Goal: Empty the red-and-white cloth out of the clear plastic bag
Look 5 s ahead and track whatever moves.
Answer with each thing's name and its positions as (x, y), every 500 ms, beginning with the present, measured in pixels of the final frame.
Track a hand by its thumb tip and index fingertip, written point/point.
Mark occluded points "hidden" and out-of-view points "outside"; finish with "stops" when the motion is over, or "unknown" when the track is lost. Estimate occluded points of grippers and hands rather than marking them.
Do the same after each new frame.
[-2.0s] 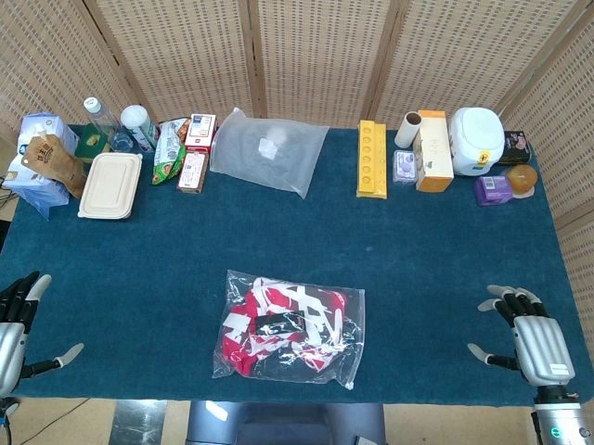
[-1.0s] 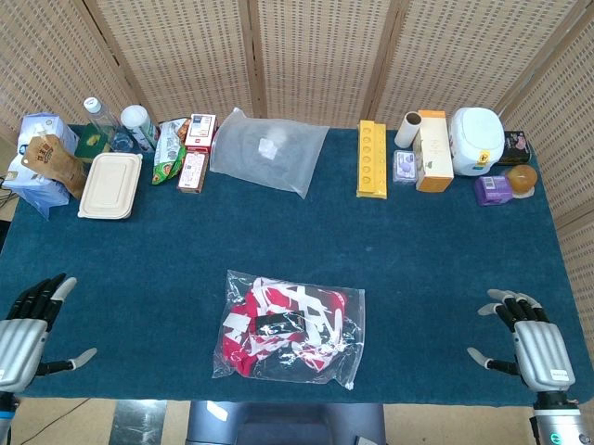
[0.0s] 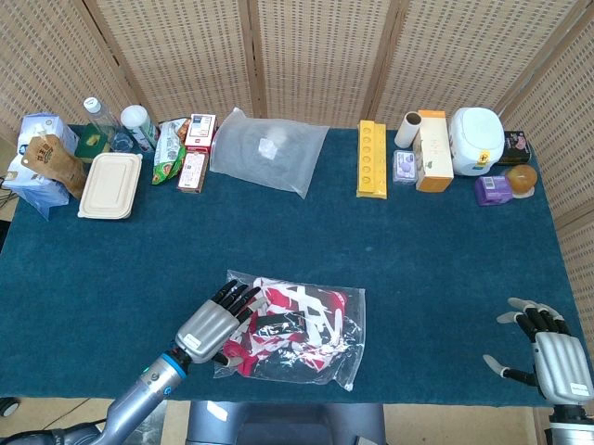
clear plastic bag: (291, 329) (302, 308) (299, 295) (299, 293) (299, 293) (301, 292) (300, 294) (299, 291) (304, 277) (321, 279) (338, 282)
red-and-white cloth: (285, 326) (299, 305) (298, 293) (298, 291) (298, 291) (300, 291) (299, 294) (296, 291) (299, 276) (315, 278) (331, 281)
left robot hand: (241, 360)/(265, 299) (252, 304)/(272, 247) (243, 270)/(261, 207) (247, 292)/(281, 236) (274, 301)/(317, 254) (298, 296)/(339, 265) (303, 294)/(327, 274) (296, 287)/(311, 262) (294, 276)/(305, 240) (308, 278)/(318, 239) (322, 281)/(332, 240)
right robot hand: (484, 356)/(497, 320) (483, 354)/(497, 319) (481, 353)/(494, 317) (485, 355)/(499, 318) (493, 355)/(509, 318) (498, 353)/(516, 318) (494, 351)/(511, 315) (479, 341)/(493, 305) (460, 323)/(470, 290) (423, 307)/(429, 276) (398, 304)/(401, 271)

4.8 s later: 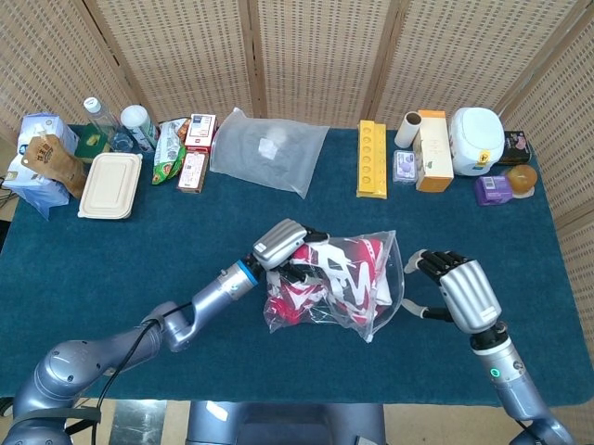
clear plastic bag: (334, 281) (343, 284) (346, 284) (347, 284) (349, 284) (352, 286) (355, 289) (354, 291) (353, 295) stops
red-and-white cloth: (328, 280) (337, 283) (341, 284) (343, 283) (347, 283) (350, 285) (354, 288) (354, 291) (355, 294) stops
left robot hand: (318, 281)/(329, 239) (328, 282)/(337, 241) (332, 282)/(339, 240) (333, 283)/(341, 241) (334, 286)/(344, 242) (335, 289)/(348, 245) (338, 290)/(352, 246) (337, 292)/(352, 248) (334, 297)/(363, 243) (329, 292)/(362, 229) (292, 284)/(324, 243)
right robot hand: (402, 301)/(406, 271) (391, 309)/(394, 271) (387, 310)/(389, 269) (385, 311)/(387, 270) (381, 311)/(380, 270) (375, 310)/(371, 271) (373, 307)/(366, 274) (374, 304)/(368, 277) (375, 304)/(370, 277) (381, 303)/(377, 274) (392, 305)/(386, 277)

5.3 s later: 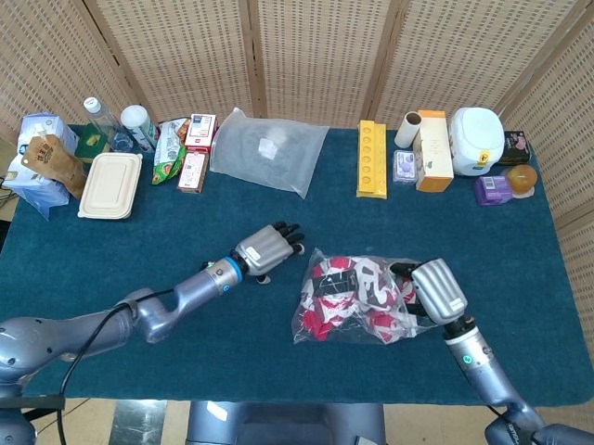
clear plastic bag: (358, 298) (358, 299) (356, 299) (346, 299) (314, 305) (288, 306) (256, 289) (219, 275) (228, 275) stops
red-and-white cloth: (358, 298) (358, 299) (357, 299) (351, 299) (321, 305) (311, 306) (341, 291) (370, 288) stops
left robot hand: (269, 280)/(302, 251) (294, 276)/(323, 248) (309, 275)/(331, 253) (302, 273)/(317, 255) (271, 276)/(286, 259) (230, 278)/(243, 262) (191, 263)/(201, 251) (156, 260)/(162, 234) (154, 273)/(154, 212) (112, 293)/(94, 230) (80, 322)/(54, 261)
right robot hand: (398, 307)/(391, 278) (399, 308)/(391, 279) (397, 307)/(390, 278) (392, 311)/(388, 280) (364, 322)/(358, 292) (364, 322)/(357, 292) (392, 305)/(391, 277) (421, 292)/(423, 259) (436, 298)/(442, 237) (473, 304)/(491, 247) (496, 309)/(517, 260)

